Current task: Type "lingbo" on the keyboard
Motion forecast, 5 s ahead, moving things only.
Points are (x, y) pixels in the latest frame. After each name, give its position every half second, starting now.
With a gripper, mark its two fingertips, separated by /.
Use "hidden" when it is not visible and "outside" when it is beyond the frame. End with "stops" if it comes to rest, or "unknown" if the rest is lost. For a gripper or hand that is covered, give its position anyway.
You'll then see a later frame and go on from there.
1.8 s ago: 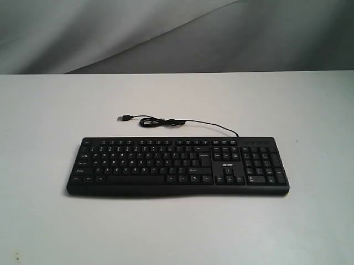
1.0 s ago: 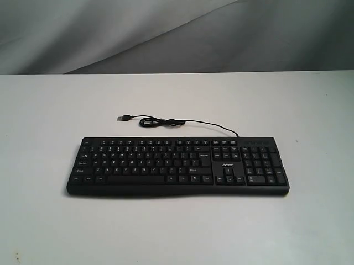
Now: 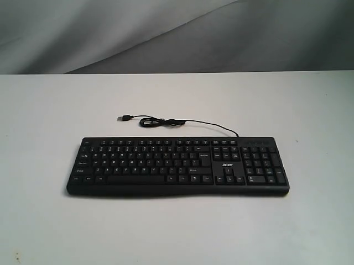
robot's right gripper: outside (315, 143)/(315, 143) (302, 121)/(302, 121) (227, 106)/(227, 106) (176, 143)/(176, 143) (164, 150)/(164, 150) (166, 151)/(166, 151) (167, 151)/(167, 151) (168, 153)/(168, 153) (168, 156)/(168, 156) (165, 158)/(165, 158)

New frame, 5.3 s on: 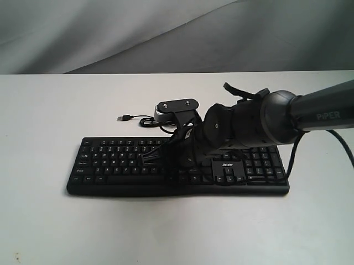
robot's right gripper: (166, 162)/(166, 162) (166, 162)/(166, 162) (166, 162)/(166, 162) (165, 157)/(165, 157) (149, 140)/(149, 140) (153, 149)/(153, 149) (154, 153)/(154, 153) (156, 153)/(156, 153) (156, 152)/(156, 152) (141, 157)/(141, 157) (141, 162)/(141, 162)

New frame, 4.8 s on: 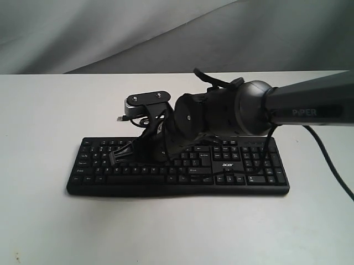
robot's right gripper: (141, 159)/(141, 159) (143, 169)/(143, 169) (142, 167)/(142, 167) (143, 170)/(143, 170) (138, 152)/(138, 152) (130, 152)/(130, 152) (125, 160)/(125, 160) (127, 158)/(127, 158) (128, 159)/(128, 159) (130, 158)/(130, 158) (131, 161)/(131, 161)

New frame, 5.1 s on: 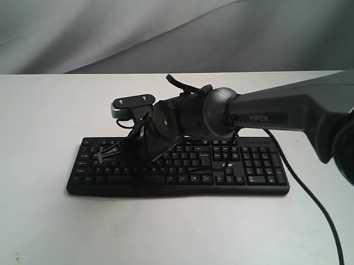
robot's right gripper: (130, 159)/(130, 159) (137, 157)/(137, 157) (133, 162)/(133, 162) (134, 164)/(134, 164) (134, 164)/(134, 164) (134, 167)/(134, 167) (133, 166)/(133, 166) (133, 167)/(133, 167) (134, 169)/(134, 169) (134, 170)/(134, 170) (138, 140)/(138, 140)

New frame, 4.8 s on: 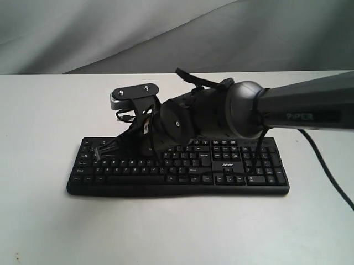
robot's right gripper: (129, 150)/(129, 150) (161, 134)/(161, 134) (168, 144)/(168, 144) (166, 148)/(166, 148) (162, 151)/(162, 151) (163, 150)/(163, 150) (165, 150)/(165, 150) (166, 152)/(166, 152) (165, 147)/(165, 147) (177, 124)/(177, 124) (204, 46)/(204, 46)

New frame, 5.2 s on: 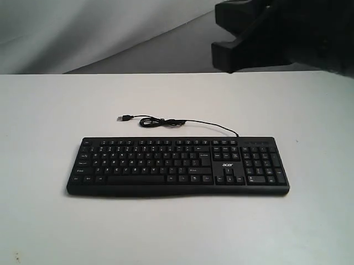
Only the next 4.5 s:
robot's right gripper: (224, 9)/(224, 9) (275, 48)/(275, 48) outside outside outside outside outside stops

